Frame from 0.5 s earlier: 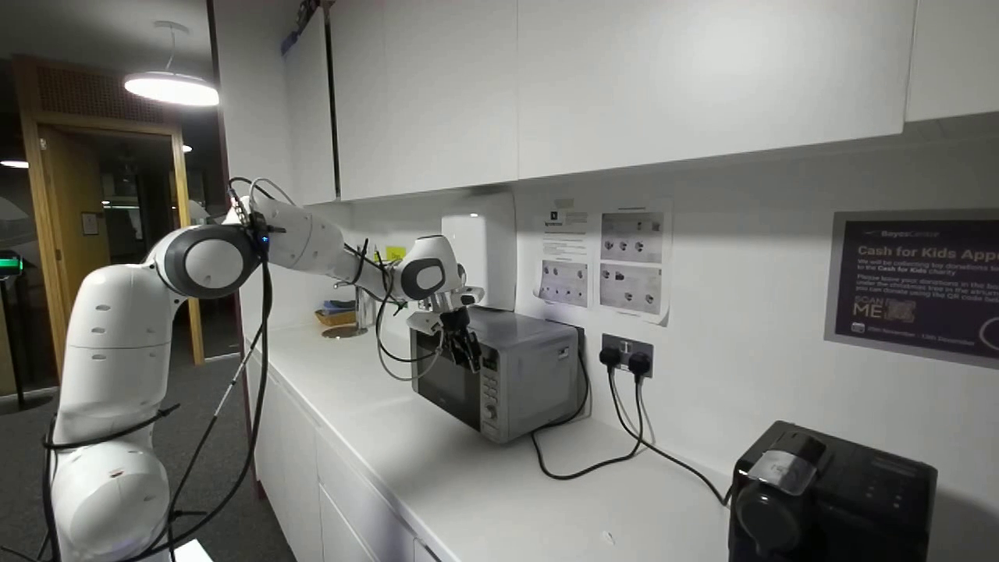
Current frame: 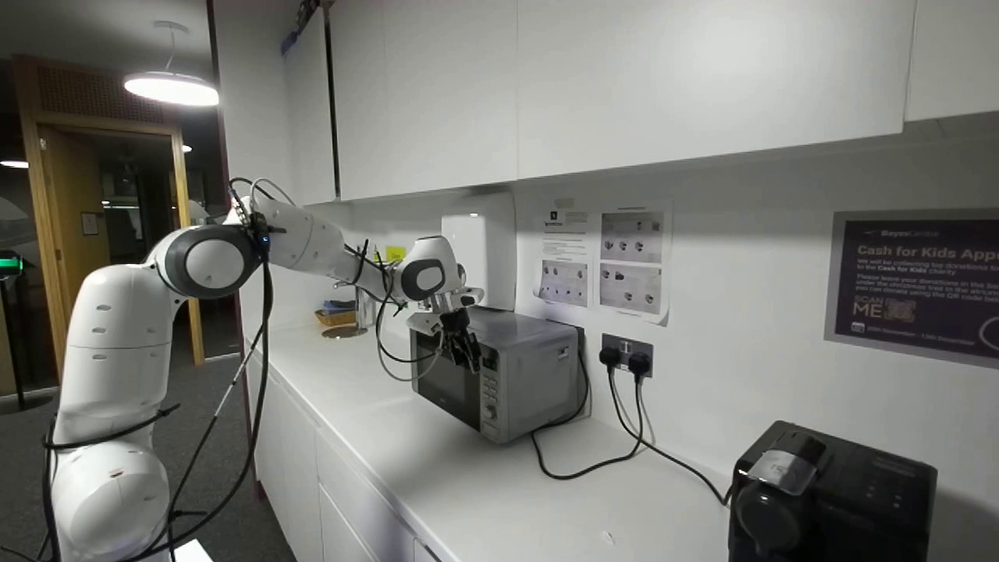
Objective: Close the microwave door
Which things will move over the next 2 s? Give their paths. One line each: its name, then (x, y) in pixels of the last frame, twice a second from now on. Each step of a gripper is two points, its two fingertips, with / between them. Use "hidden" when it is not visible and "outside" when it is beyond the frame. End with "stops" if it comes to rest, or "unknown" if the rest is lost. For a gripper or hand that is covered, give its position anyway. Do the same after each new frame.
gripper: (477, 372)/(460, 365) (421, 351)/(403, 336) (402, 346)/(382, 331) (401, 350)/(378, 338) (399, 351)/(376, 339)

